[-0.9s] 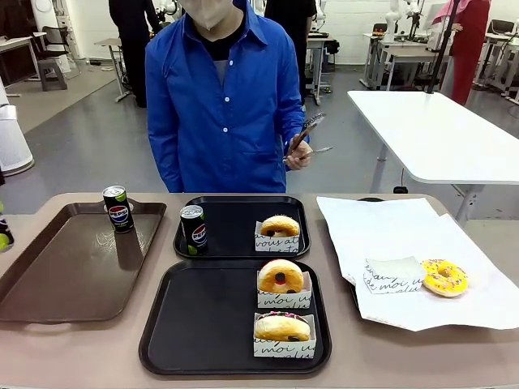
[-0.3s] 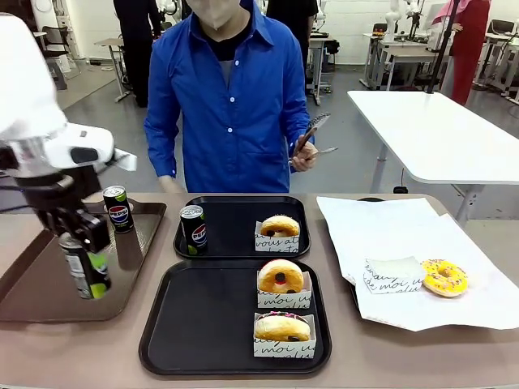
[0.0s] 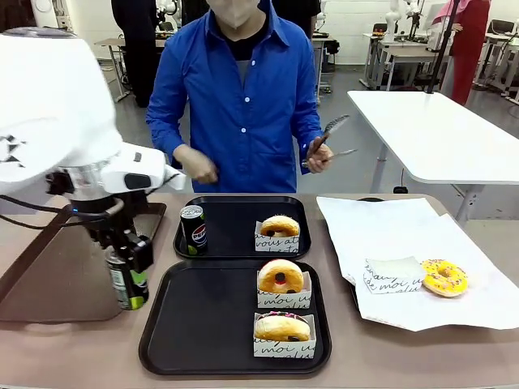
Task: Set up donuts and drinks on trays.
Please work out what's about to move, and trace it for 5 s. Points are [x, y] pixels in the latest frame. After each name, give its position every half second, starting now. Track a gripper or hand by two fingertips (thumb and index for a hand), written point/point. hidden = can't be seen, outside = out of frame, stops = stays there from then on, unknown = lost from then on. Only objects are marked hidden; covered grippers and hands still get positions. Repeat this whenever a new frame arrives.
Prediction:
black Pepsi can: [127, 278] [165, 282] [186, 287] [186, 285] [190, 284] [201, 282] [208, 281] stops
white paper box with lettering: [394, 276] [394, 276] [391, 271] [375, 247] [301, 196] [244, 166] [234, 164] [237, 168] [239, 172] [237, 169] [244, 180]
yellow sprinkled donut: [443, 277] [443, 277] [443, 277] [443, 277] [443, 277] [443, 277] [421, 255] [366, 201] [311, 146] [258, 152] [243, 169]
metal tongs: [328, 145] [345, 148] [362, 150] [365, 152] [377, 170] [401, 206] [401, 217] [360, 184] [319, 152] [289, 150] [289, 137]
hand on the left: [216, 173]/[214, 182] [303, 191]/[306, 200] [368, 222]/[377, 236] [356, 224]/[362, 234] [287, 183]/[290, 194] [236, 152]/[234, 166] [227, 149]/[223, 164] [228, 152]/[224, 166] [228, 155]/[225, 168] [221, 153]/[224, 167] [226, 165]/[232, 178]
hand on the right: [319, 139]/[319, 158] [336, 141]/[337, 160] [351, 141]/[352, 161] [356, 143]/[356, 162] [372, 159]/[368, 176] [395, 191]/[389, 204] [396, 204]/[390, 215] [362, 180]/[359, 192] [328, 156]/[327, 170] [305, 147]/[302, 160] [304, 140]/[300, 154]
robot's left gripper: [134, 278]/[114, 263] [183, 278]/[165, 263] [197, 289]/[179, 273] [197, 286]/[179, 271] [198, 288]/[181, 273] [217, 280]/[199, 267] [218, 283]/[201, 271] [219, 284]/[200, 270] [218, 270]/[189, 248] [180, 255]/[150, 232] [131, 240]/[98, 220]

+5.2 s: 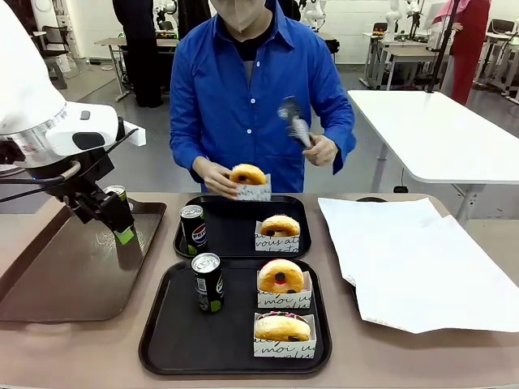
white paper box with lettering: [250, 188] [278, 211] stops
yellow sprinkled donut: [247, 178] [279, 205] stops
metal tongs: [298, 129] [341, 147] [333, 144] [320, 142] [315, 138] [319, 141] [329, 148] stops
hand on the left: [232, 173]/[238, 186] [262, 202]/[268, 213] [225, 172]/[221, 177] [180, 193]/[177, 200] outside outside outside outside outside outside outside
hand on the right: [311, 137]/[305, 152] [333, 141]/[329, 158] [324, 139]/[322, 157] [311, 137]/[309, 157] [305, 135]/[303, 155] [311, 137]/[310, 156] [324, 142]/[319, 160] stops
robot's left gripper: [126, 239]/[93, 220] [131, 241]/[99, 221] [131, 239]/[98, 219] [81, 202]/[42, 192] [54, 198]/[11, 191] [57, 198]/[15, 192] [30, 186]/outside outside outside outside outside

